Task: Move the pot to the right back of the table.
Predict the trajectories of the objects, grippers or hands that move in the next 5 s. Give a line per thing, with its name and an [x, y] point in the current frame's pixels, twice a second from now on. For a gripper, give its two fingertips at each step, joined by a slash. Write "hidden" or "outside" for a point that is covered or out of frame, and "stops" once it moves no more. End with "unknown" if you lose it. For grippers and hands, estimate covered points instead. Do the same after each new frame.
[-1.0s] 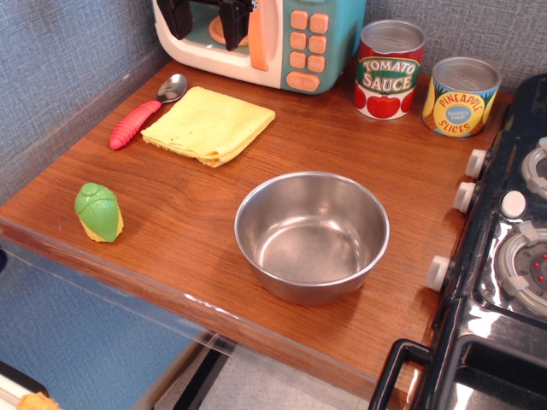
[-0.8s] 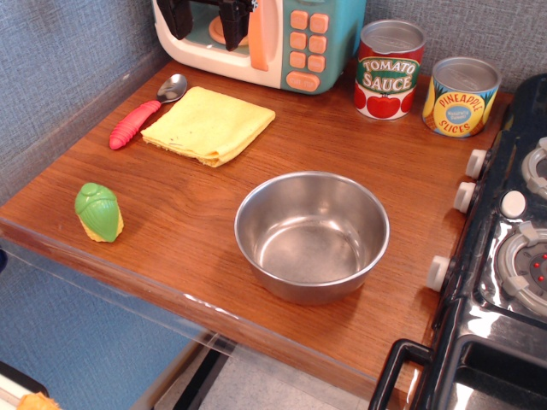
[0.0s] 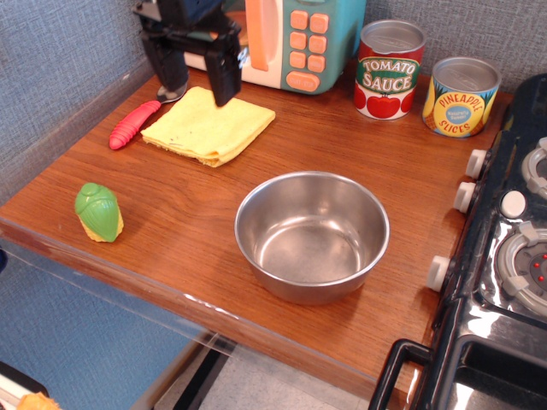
silver metal pot: [312, 237] [312, 237] [312, 237] [312, 237] [312, 237] [313, 232] [328, 208] [356, 133] [362, 98] [349, 125] [347, 136]
black robot gripper: [173, 90]/[223, 105] [170, 148]/[219, 174] [185, 213]/[234, 249] [208, 222]/[261, 250] [222, 222]/[262, 241] [235, 223]/[249, 230] [252, 193]/[266, 200] [282, 129]/[295, 135] [295, 102]/[309, 106] [283, 125]/[295, 128] [275, 125]/[297, 128]

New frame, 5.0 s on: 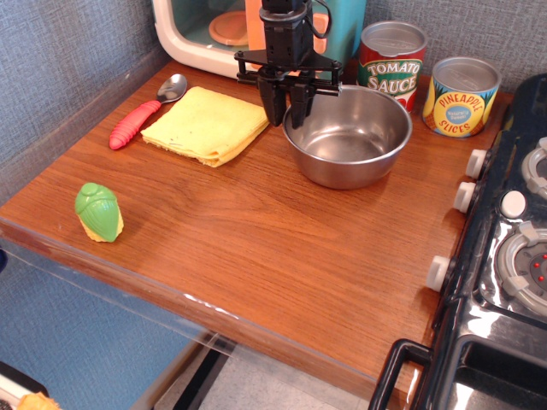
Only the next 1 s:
black robot gripper: [275, 125]/[297, 128] [265, 78]/[314, 85] [242, 53]/[297, 66]

